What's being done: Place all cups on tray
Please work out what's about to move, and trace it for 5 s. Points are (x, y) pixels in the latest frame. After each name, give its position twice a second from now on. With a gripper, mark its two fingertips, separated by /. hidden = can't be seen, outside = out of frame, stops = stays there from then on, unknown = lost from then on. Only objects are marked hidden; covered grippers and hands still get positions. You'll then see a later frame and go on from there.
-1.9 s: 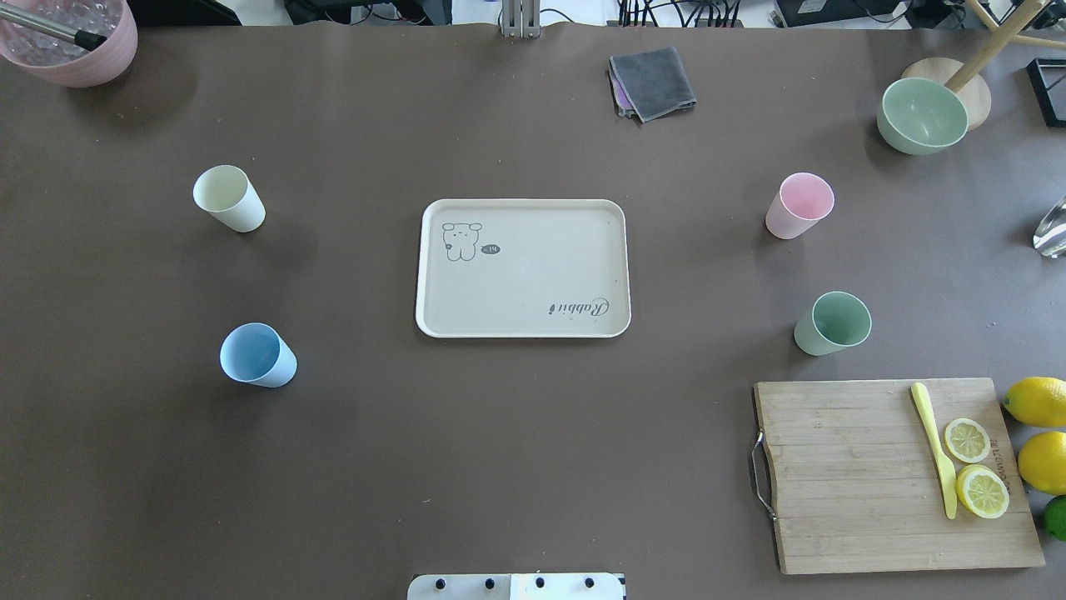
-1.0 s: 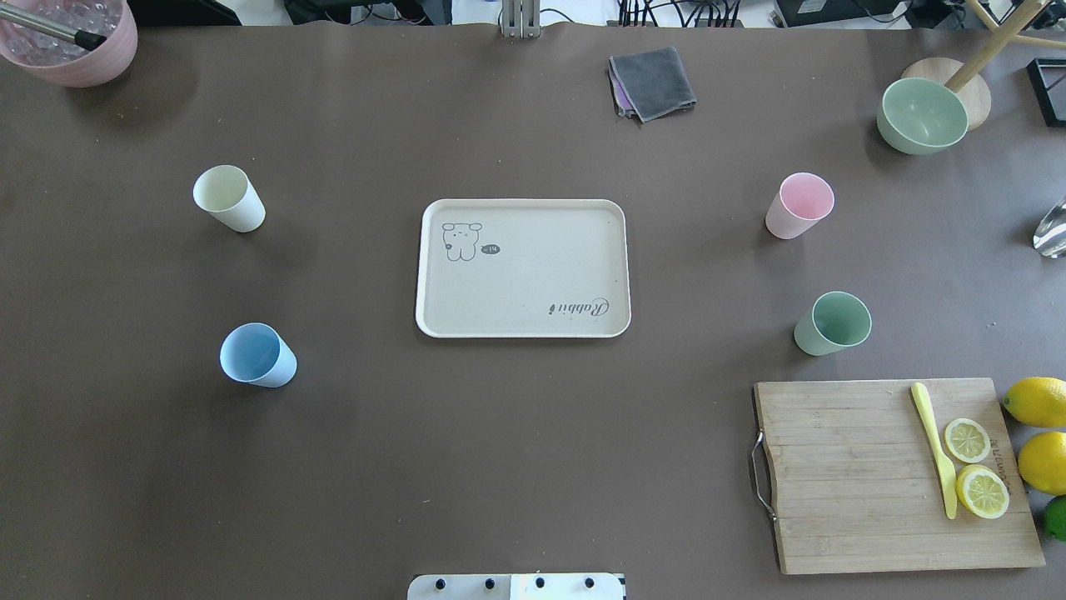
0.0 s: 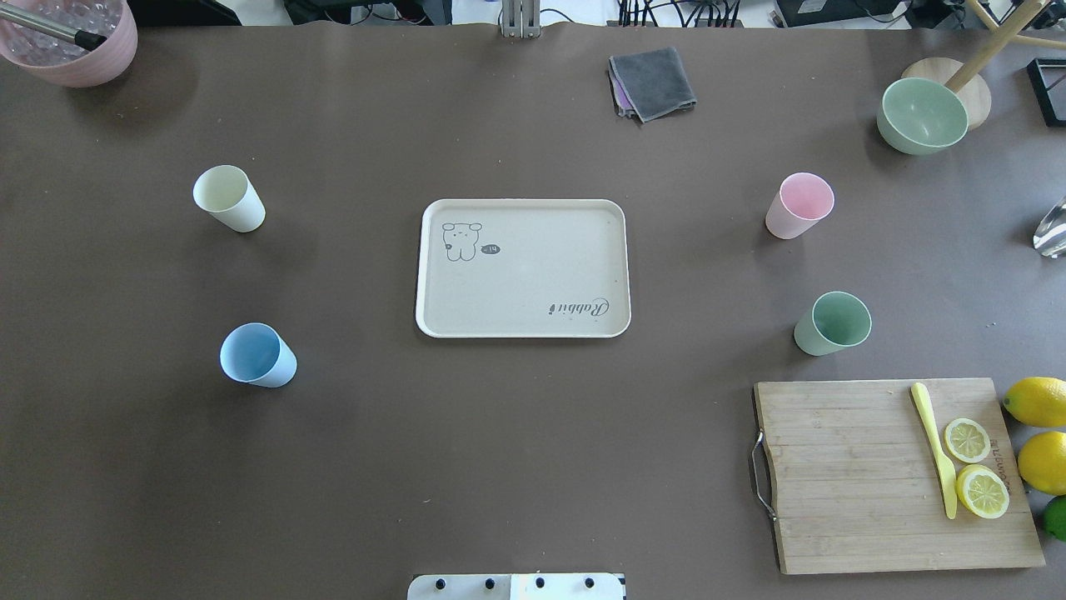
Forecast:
green cup: (833, 323) (833, 323) (833, 323) (833, 323) (833, 323) (833, 323) (811, 319) (712, 270) (634, 251) (600, 255) (589, 267)
robot's left gripper: outside outside outside outside outside outside outside outside outside/(43, 177) (91, 241)/(147, 232) (123, 266)/(179, 259)
robot's right gripper: outside outside (938, 237)/(1001, 230) (867, 288)/(928, 286) (845, 313)/(906, 312) (832, 331)/(881, 329) (829, 323)/(831, 323) (730, 273)/(732, 273) (653, 257)/(655, 258) (622, 259)/(625, 259) (608, 274)/(610, 274)

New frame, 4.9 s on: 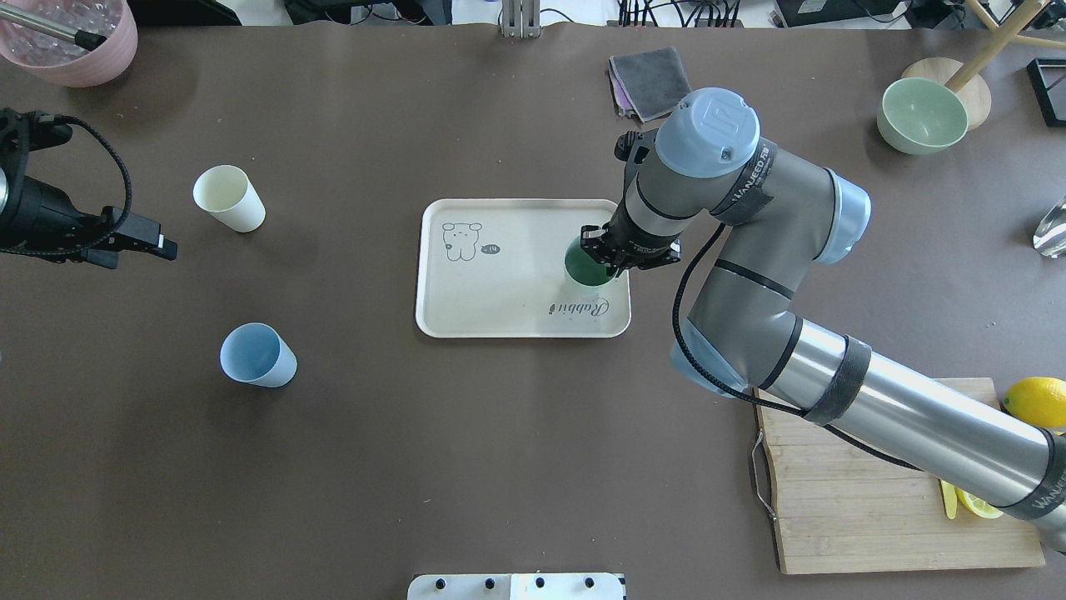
blue cup: (258, 355) (258, 355) (258, 355) (258, 355) (276, 341) (338, 298) (387, 273) (405, 278) (440, 297) (451, 295) (451, 292)
pink cup: hidden hidden hidden (799, 205) (799, 205) (799, 205) (799, 205) (799, 205) (799, 205) (791, 201) (758, 178)
robot's left gripper: (118, 261)/(173, 253) (137, 290)/(193, 284) (170, 333)/(228, 330) (205, 357)/(256, 357) (250, 354)/(255, 354) (323, 296)/(325, 295) (364, 275)/(366, 274) (382, 284)/(384, 283) (415, 304)/(417, 304) (428, 298)/(430, 298) (426, 295)/(429, 294)
robot's right gripper: (612, 270)/(614, 270) (593, 275)/(612, 278) (597, 219)/(658, 233) (692, 166)/(756, 180) (812, 157)/(878, 160) (857, 165)/(922, 166) (827, 182)/(887, 184) (790, 209)/(848, 211) (791, 216)/(838, 217) (804, 207)/(818, 208) (780, 183)/(782, 183)

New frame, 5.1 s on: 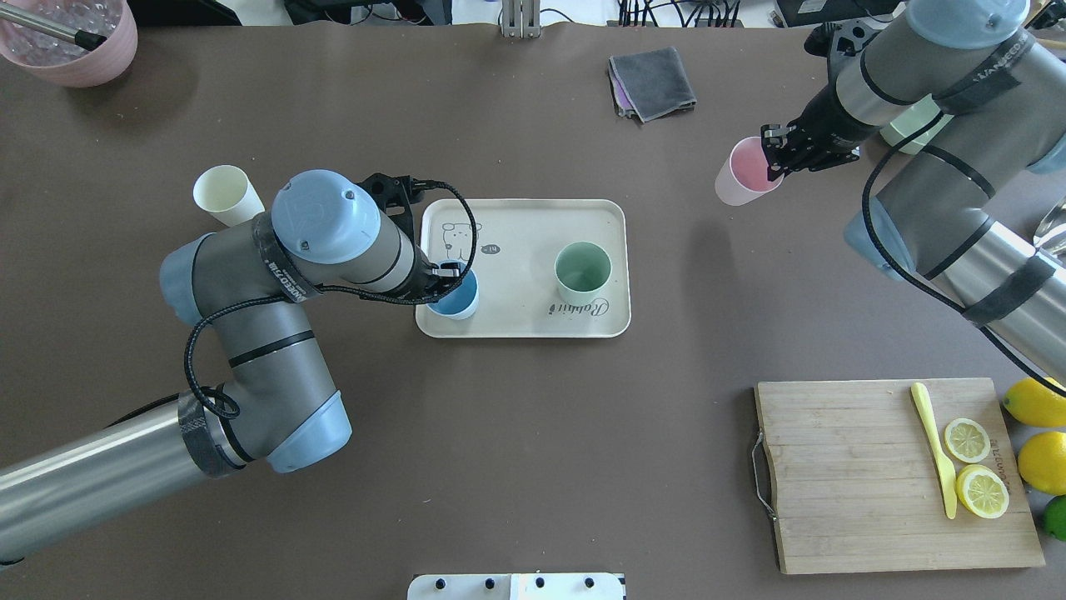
pink cup: (750, 172) (692, 161) (611, 194) (577, 215) stops
cream cup: (230, 198) (230, 198) (230, 198) (230, 198) (230, 198) (230, 198) (230, 198) (258, 181) (304, 151) (412, 183) (463, 215)
robot's left gripper: (426, 295)/(435, 294) (394, 258)/(447, 249) (293, 176)/(357, 174) (178, 126)/(242, 132) (175, 142)/(233, 149) (180, 167)/(236, 174) (171, 186)/(221, 192) (214, 201)/(223, 202) (265, 151)/(267, 151) (391, 189)/(393, 189) (448, 225)/(449, 225)
robot's right gripper: (767, 176)/(769, 176) (713, 166)/(715, 166) (634, 199)/(636, 199) (600, 220)/(602, 220) (574, 188)/(612, 195) (600, 121)/(662, 139) (619, 101)/(682, 120) (647, 91)/(711, 110) (697, 95)/(762, 110) (768, 114)/(834, 125) (794, 127)/(859, 137)

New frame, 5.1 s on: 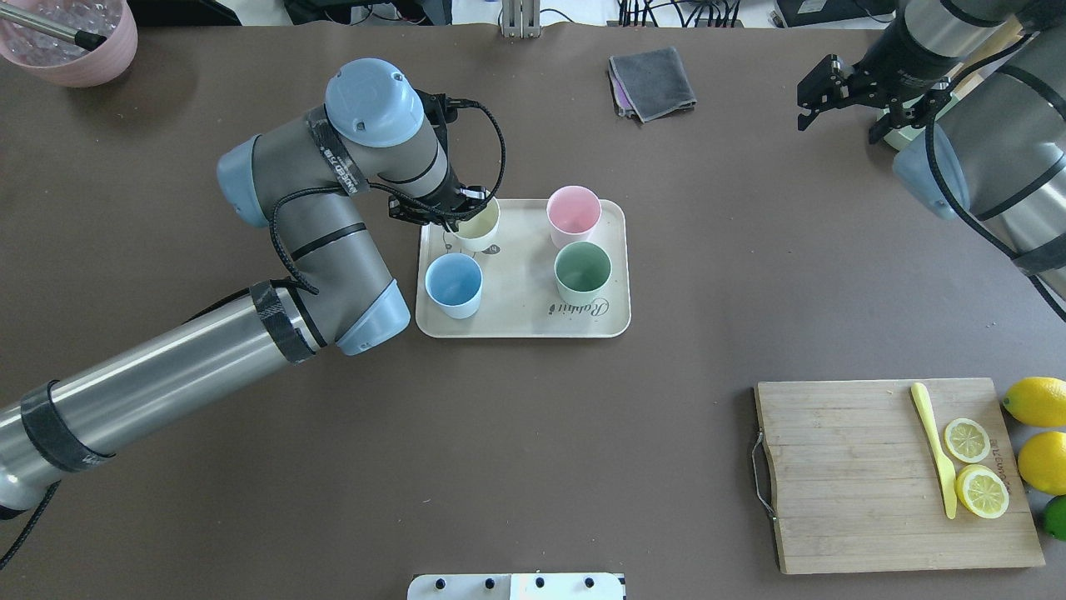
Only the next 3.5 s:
robot's left gripper: (450, 226)/(453, 225) (426, 189)/(461, 185) (235, 90)/(299, 96) (10, 38)/(80, 52) outside outside outside outside
robot's right gripper: (797, 128)/(863, 139) (814, 126)/(880, 138) (923, 164)/(992, 168) (1028, 174)/outside outside outside stops

